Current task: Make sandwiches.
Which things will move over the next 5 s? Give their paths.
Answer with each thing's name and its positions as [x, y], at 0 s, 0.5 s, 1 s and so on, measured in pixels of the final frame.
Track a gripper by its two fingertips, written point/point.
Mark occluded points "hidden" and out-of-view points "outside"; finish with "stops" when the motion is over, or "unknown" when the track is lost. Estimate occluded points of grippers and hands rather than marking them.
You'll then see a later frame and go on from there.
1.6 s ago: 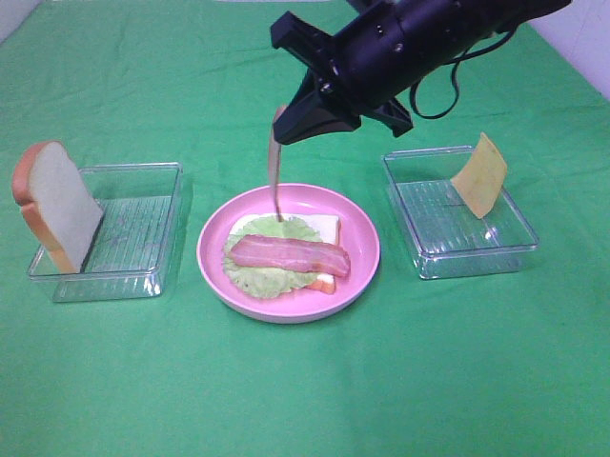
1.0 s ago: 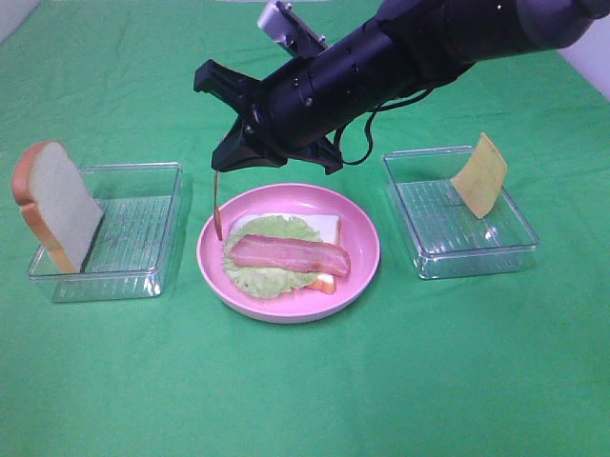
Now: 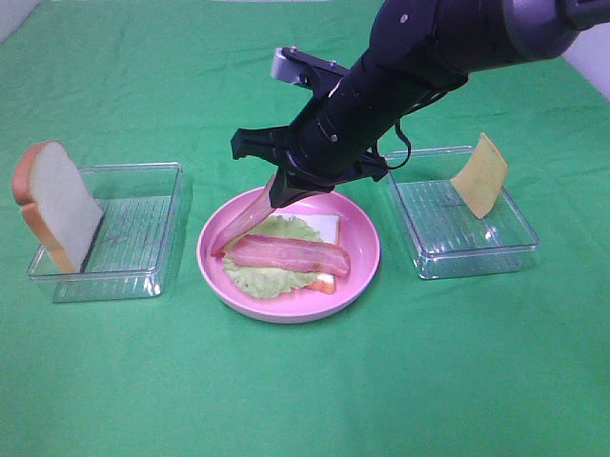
bacon strip: [250, 215] [262, 223] [273, 230] stops
yellow cheese slice: [479, 176] [479, 176] [479, 176] [479, 176] [479, 176] [479, 176] [479, 176] [479, 176] [479, 176] [478, 175] [484, 151]
right gripper: [270, 200]/[274, 208] [280, 208]/[305, 211] [290, 217]/[336, 213] [345, 164]/[400, 161] [454, 124]/[511, 124] [478, 126]/[532, 128] [469, 140]/[517, 143] [472, 154]/[511, 156] [477, 168]/[508, 168] [483, 166]/[497, 169] [489, 141]/[494, 146]

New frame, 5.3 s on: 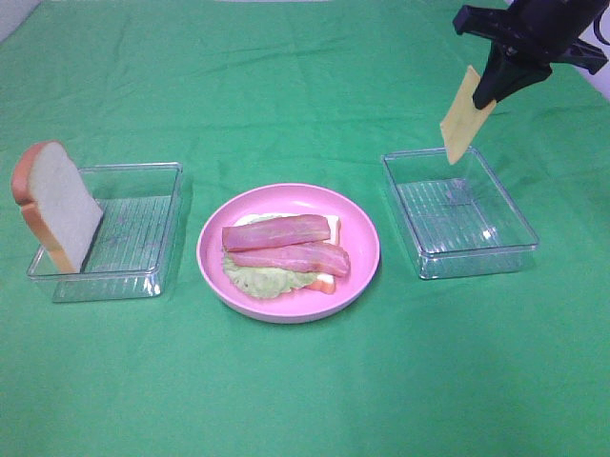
yellow cheese slice: [467, 115] [370, 142] [274, 167] [244, 202] [264, 230] [285, 243] stops
right gripper: [475, 103]/[479, 109] [375, 131]/[379, 138] [277, 156]/[281, 164] [250, 192]/[253, 200] [276, 224]/[286, 228] [306, 232]/[331, 230] [323, 190]/[378, 185] [388, 177]/[466, 161] outside outside outside

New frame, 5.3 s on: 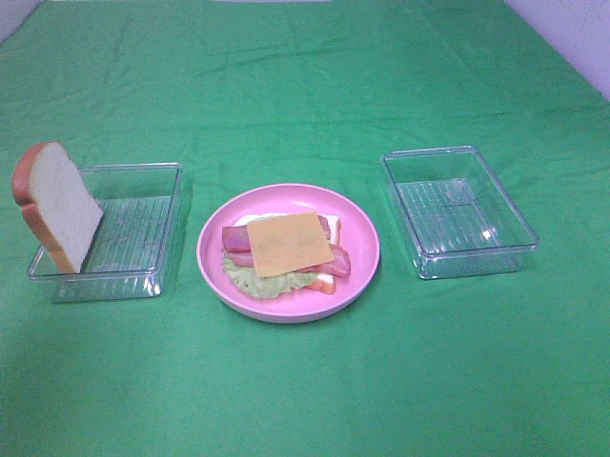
white bread slice: [56, 206] [56, 206] [56, 206] [56, 206] [62, 200] [105, 160] [190, 107] [239, 151] [289, 195] [295, 209] [295, 219]
left gripper: outside [27, 129]/[0, 132] [43, 153]/[0, 157] [58, 176]/[5, 179] [59, 182]/[21, 180] [90, 142]/[63, 142] [166, 89]/[143, 98] [216, 132]/[195, 140] [267, 175]/[247, 183] [272, 191]/[251, 198] [270, 203]/[249, 209]

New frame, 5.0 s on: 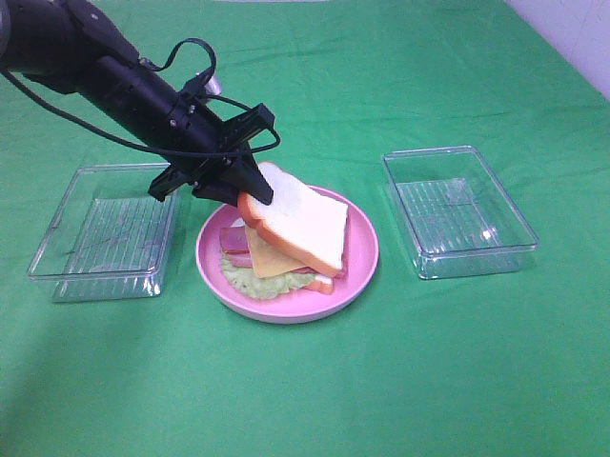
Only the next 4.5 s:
white bread slice: [295, 219] [289, 228] stops
left gripper: [270, 203]/[249, 209] [274, 197]/[227, 219] [249, 187]/[193, 200] outside outside outside outside outside outside outside

